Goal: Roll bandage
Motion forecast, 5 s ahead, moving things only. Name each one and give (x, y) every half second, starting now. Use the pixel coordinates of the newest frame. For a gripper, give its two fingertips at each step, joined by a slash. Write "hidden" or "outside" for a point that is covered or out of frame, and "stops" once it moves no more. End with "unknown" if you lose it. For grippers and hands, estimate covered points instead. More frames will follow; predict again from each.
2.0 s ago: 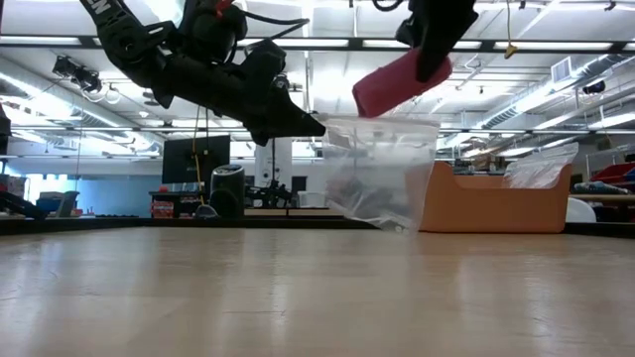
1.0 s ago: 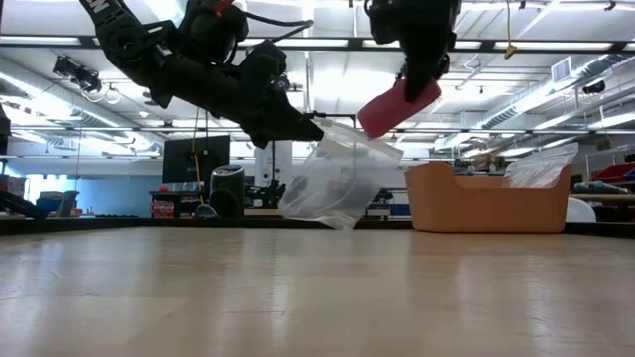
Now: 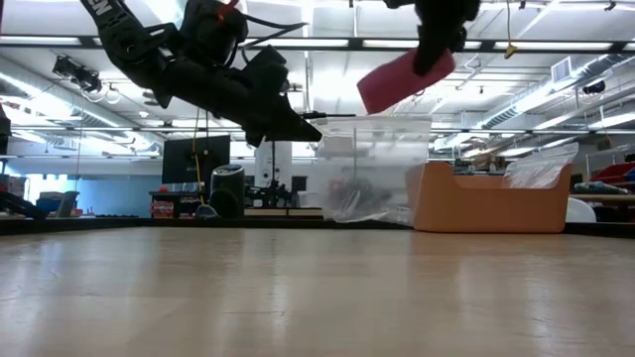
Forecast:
pink bandage roll: (406, 78) (415, 163) (421, 224) (425, 226) stops
clear plastic zip bag: (373, 169) (375, 163) (379, 156) (384, 148) (386, 135) (374, 137) (385, 141) (388, 148) (390, 146) (379, 163) (377, 160)
robot's left gripper: (318, 138)/(318, 138) (322, 129)/(322, 129) (323, 128)/(323, 128) (324, 124)/(324, 124) (328, 113)/(328, 113) (335, 95)/(335, 95) (331, 116)/(331, 116) stops
robot's right gripper: (421, 75)/(422, 83) (420, 183)/(419, 188) (423, 193)/(423, 201) (455, 83)/(460, 89) (425, 68)/(428, 72) (390, 85)/(390, 85) (407, 87)/(407, 88) (393, 20)/(394, 28) (369, 82)/(369, 82) (373, 123)/(373, 123) (367, 115)/(369, 119)

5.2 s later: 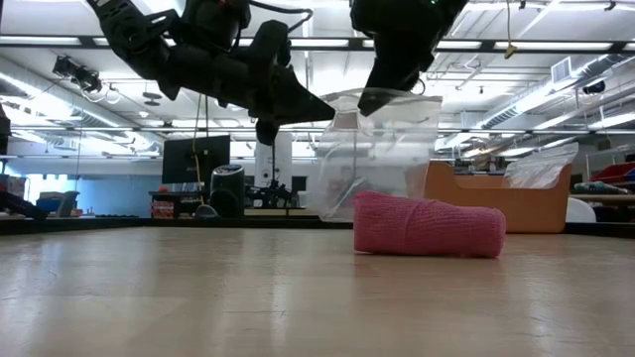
clear plastic zip bag: (376, 159) (371, 160) (365, 161) (357, 159) (348, 156) (350, 153) (369, 148) (388, 144) (377, 134) (371, 128) (365, 125)
robot's left gripper: (332, 115)/(332, 115) (333, 111)/(333, 111) (334, 110)/(334, 110) (336, 101)/(336, 101) (336, 101)/(336, 101) (337, 100)/(337, 100) (338, 93)/(338, 93) (333, 105)/(333, 105) (315, 104)/(315, 104) (315, 100)/(315, 100) (326, 89)/(326, 89)
robot's right gripper: (361, 108)/(363, 114) (363, 113)/(363, 113) (374, 121)/(374, 128) (350, 135)/(350, 135) (351, 128)/(353, 136) (348, 125)/(347, 128) (347, 138)/(346, 139) (386, 77)/(383, 86) (420, 54)/(419, 71) (406, 77)/(409, 80) (365, 78)/(365, 78)

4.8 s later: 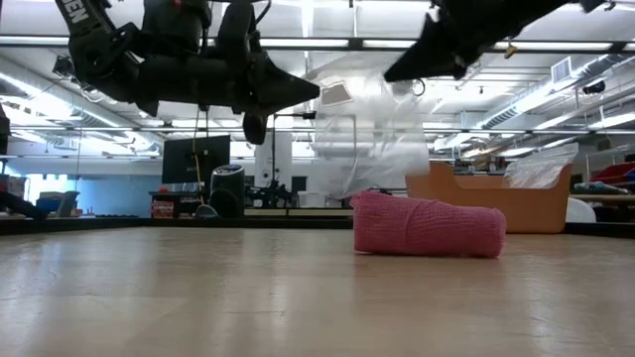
clear plastic zip bag: (368, 124) (361, 127) (365, 129) (384, 129) (396, 128) (395, 127) (346, 137) (344, 134) (337, 137) (377, 144) (390, 154)
robot's left gripper: (318, 93)/(318, 93) (335, 87)/(335, 87) (335, 91)/(335, 91) (333, 100)/(333, 100) (333, 100)/(333, 100) (333, 100)/(333, 100) (334, 96)/(334, 96) (335, 92)/(335, 92) (335, 95)/(335, 95) (333, 101)/(333, 101) (332, 114)/(332, 114)
robot's right gripper: (385, 79)/(385, 79) (351, 87)/(351, 87) (388, 85)/(388, 85) (416, 76)/(416, 86) (449, 65)/(447, 81) (427, 68)/(427, 69) (377, 85)/(377, 86) (341, 85)/(341, 85) (365, 95)/(365, 95) (413, 98)/(413, 98) (446, 52)/(444, 70)

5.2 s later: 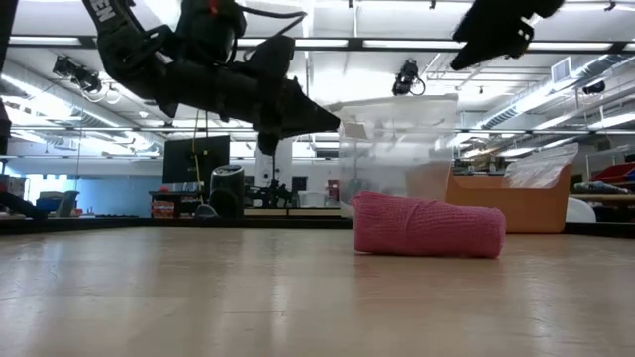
pink bandage roll: (428, 227) (425, 227) (416, 215) (411, 143) (417, 39) (421, 68) (425, 97) (422, 96) (420, 95) (418, 93) (414, 95)
clear plastic zip bag: (396, 159) (396, 154) (397, 154) (394, 162) (386, 178) (377, 178) (368, 178) stops
robot's left gripper: (338, 124)/(338, 124) (339, 121)/(339, 121) (339, 122)/(339, 122) (338, 126)/(338, 126) (329, 149)/(329, 149) (336, 140)/(336, 140) stops
robot's right gripper: (458, 39)/(454, 67) (451, 170)/(449, 182) (451, 257)/(449, 249) (439, 186)/(439, 187) (448, 46)/(449, 50) (453, 88)/(454, 90) (452, 100)/(453, 102) (446, 97)/(448, 99) (441, 95)/(443, 97) (438, 96)/(440, 98) (436, 97)/(438, 100)

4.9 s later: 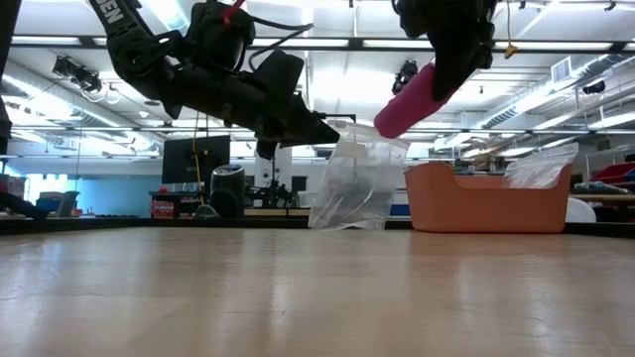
pink bandage roll: (416, 100) (412, 71) (422, 73) (428, 92) (425, 94) (441, 88) (446, 79) (465, 135) (483, 186) (497, 224) (495, 216)
clear plastic zip bag: (359, 178) (391, 171) (390, 172) (375, 176) (372, 171) (392, 173) stops
robot's right gripper: (439, 101)/(441, 103) (435, 77)/(437, 80) (451, 72)/(453, 75) (461, 93)/(462, 96) (456, 92)/(457, 95) (479, 81)/(478, 86) (491, 65)/(489, 71) (522, 216)/(519, 220) (558, 178)/(546, 195) (461, 181)/(471, 189) (459, 252)/(467, 248)

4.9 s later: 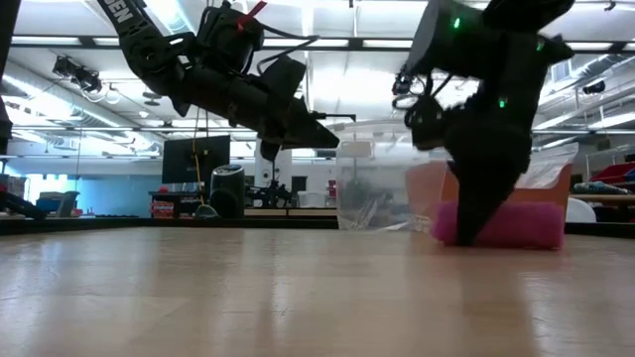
pink bandage roll: (498, 225) (485, 191) (406, 30) (389, 11) (380, 23) (386, 42) (391, 47) (387, 49) (376, 49) (399, 50) (403, 46)
clear plastic zip bag: (392, 176) (391, 176) (412, 123) (412, 111) (407, 115) (383, 124) (379, 125) (374, 127) (360, 133) (367, 123) (369, 111)
robot's left gripper: (336, 144)/(336, 144) (335, 144)/(335, 144) (353, 112)/(353, 112) (355, 98)/(355, 98) (354, 89)/(354, 89) (354, 79)/(354, 79) (355, 76)/(355, 76) (356, 75)/(356, 75) (355, 77)/(355, 77) (356, 65)/(356, 65) (354, 63)/(354, 63)
robot's right gripper: (461, 241)/(467, 240) (439, 207)/(440, 209) (379, 24)/(387, 24) outside (357, 17)/(366, 16) (364, 35)/(373, 34) (373, 38)/(382, 37) (364, 44)/(373, 43) (350, 42)/(358, 44) (376, 52)/(385, 52) (387, 37)/(397, 39)

